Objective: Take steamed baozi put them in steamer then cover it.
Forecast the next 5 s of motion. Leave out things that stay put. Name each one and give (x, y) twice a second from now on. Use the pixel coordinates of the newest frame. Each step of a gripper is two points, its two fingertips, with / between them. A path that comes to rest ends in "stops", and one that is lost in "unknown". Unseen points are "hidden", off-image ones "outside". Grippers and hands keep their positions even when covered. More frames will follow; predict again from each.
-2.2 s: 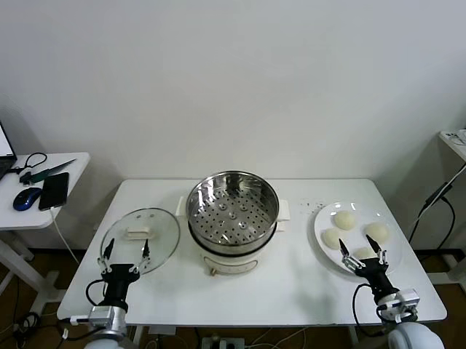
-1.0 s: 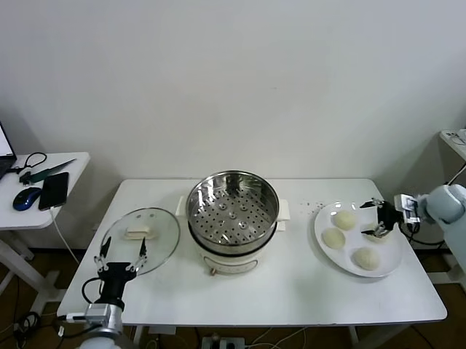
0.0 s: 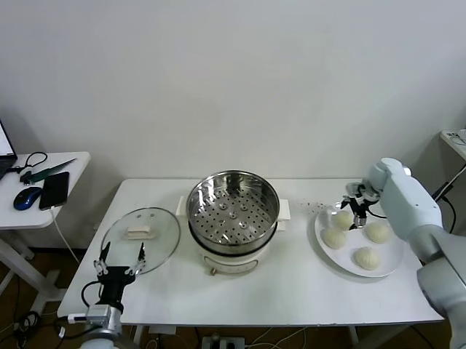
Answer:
white steamed baozi: (344, 220) (344, 217) (344, 214) (337, 196) (303, 167) (258, 169) (234, 192) (235, 196) stops
robot's left gripper: (109, 243)/(142, 243) (110, 244)/(143, 244) (110, 245)/(142, 246) (107, 247)/(140, 247) (109, 250)/(142, 250) (110, 250)/(144, 252) stops
robot's right gripper: (343, 211)/(350, 232) (341, 211)/(349, 232) (343, 211)/(349, 228) (337, 184)/(347, 201) (285, 153)/(303, 168) (234, 170)/(256, 176) (223, 194)/(245, 195) (223, 197)/(248, 198) (227, 183)/(253, 187) (280, 167)/(297, 189) (326, 199)/(332, 224)

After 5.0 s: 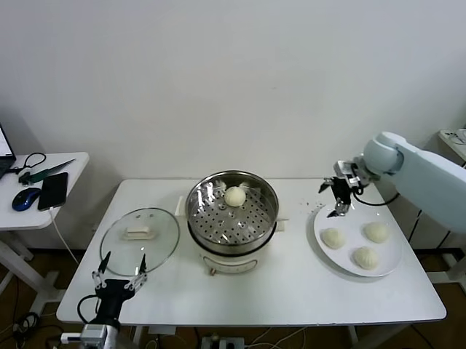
white steamed baozi: (333, 238) (333, 238) (332, 238) (333, 235) (323, 212) (286, 176) (237, 181) (219, 196) (216, 204) (212, 213) (211, 216)
robot's left gripper: (110, 252)/(144, 254) (112, 256)/(146, 258) (112, 257)/(146, 259) (113, 258)/(146, 260) (114, 258)/(147, 261) (121, 259)/(154, 263) (125, 257)/(158, 261) (122, 256)/(155, 259) stops
robot's right gripper: (326, 199)/(332, 224) (336, 221)/(339, 245) (335, 228)/(338, 250) (334, 229)/(336, 248) (327, 202)/(329, 220) (281, 162)/(283, 181) (230, 176)/(233, 195) (215, 201)/(219, 220) (213, 204)/(218, 227) (230, 188)/(237, 212) (292, 191)/(300, 215)

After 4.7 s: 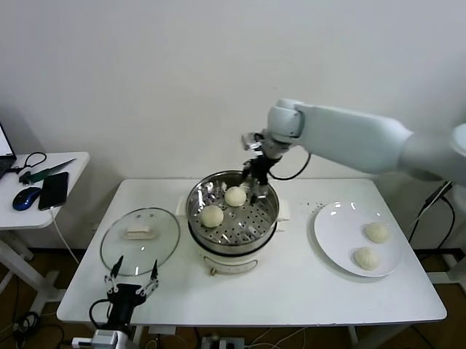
white steamed baozi: (366, 258) (366, 258) (366, 258) (366, 258) (365, 257) (363, 250) (338, 203) (296, 203) (250, 217) (237, 229) (235, 233)
robot's right gripper: (252, 181)/(260, 205) (318, 205)/(327, 230) (357, 237)/(366, 263) (369, 245)/(377, 271) (365, 247)/(372, 270) (363, 244)/(370, 262) (331, 192)/(347, 207) (269, 173)/(290, 182) (233, 213)/(255, 216) (224, 233)/(249, 234) (224, 220)/(252, 222)

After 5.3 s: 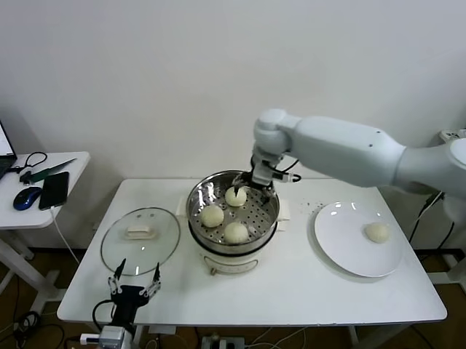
white steamed baozi: (376, 232) (376, 232) (376, 232) (376, 232) (376, 232) (376, 229) (366, 210) (327, 174) (275, 173) (263, 193) (256, 212)
robot's left gripper: (125, 260)/(158, 263) (125, 259)/(158, 262) (125, 262)/(158, 265) (127, 263)/(160, 266) (128, 264)/(160, 267) (128, 264)/(160, 268) (129, 265)/(161, 269) (137, 261)/(169, 266) (148, 256)/(180, 262) (144, 256)/(176, 261) (139, 257)/(171, 262)
robot's right gripper: (240, 191)/(267, 202) (313, 178)/(326, 202) (361, 204)/(370, 227) (377, 217)/(384, 240) (377, 224)/(383, 247) (375, 224)/(380, 243) (372, 206)/(375, 224) (326, 159)/(328, 178) (274, 167)/(277, 187) (256, 191)/(261, 211) (257, 204)/(261, 223)

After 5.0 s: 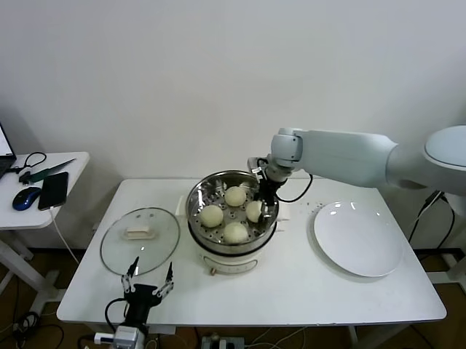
robot's left gripper: (139, 257)/(171, 262) (138, 258)/(170, 263) (134, 256)/(166, 260) (127, 251)/(160, 255) (119, 245)/(152, 252) (125, 236)/(145, 253) (136, 226)/(142, 244) (136, 217)/(139, 234) (136, 211)/(139, 228) (137, 208)/(140, 224) (139, 215)/(140, 220)
robot's right gripper: (257, 204)/(261, 223) (254, 200)/(259, 223) (256, 185)/(259, 210) (266, 163)/(258, 187) (299, 159)/(281, 176) (322, 186)/(300, 196) (337, 211)/(313, 219) (342, 220)/(319, 227) (341, 222)/(318, 230) (340, 225)/(317, 233) (338, 226)/(315, 234)

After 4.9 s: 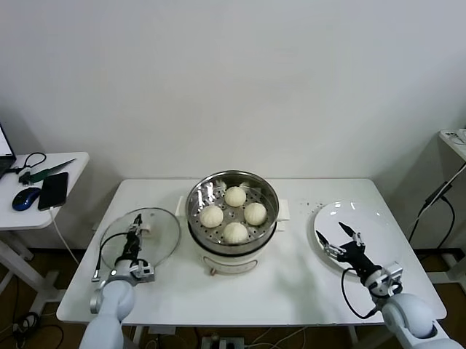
glass lid with white handle: (141, 241) (126, 235) (116, 226) (119, 209) (181, 200) (205, 201) (219, 204) (233, 207) stops
robot's left gripper: (139, 214)/(141, 221) (134, 213)/(134, 215) (112, 203)/(113, 205) (111, 182)/(112, 183) (173, 171)/(173, 173) (220, 172)/(221, 174) (235, 177)/(235, 179) (235, 180)/(235, 182) (235, 181)/(235, 183) (232, 178)/(233, 192) (213, 176)/(220, 198)
robot's right gripper: (338, 226)/(315, 234) (338, 226)/(315, 234) (342, 225)/(319, 233) (341, 223)/(318, 230) (345, 218)/(321, 226) (351, 220)/(328, 227) stops

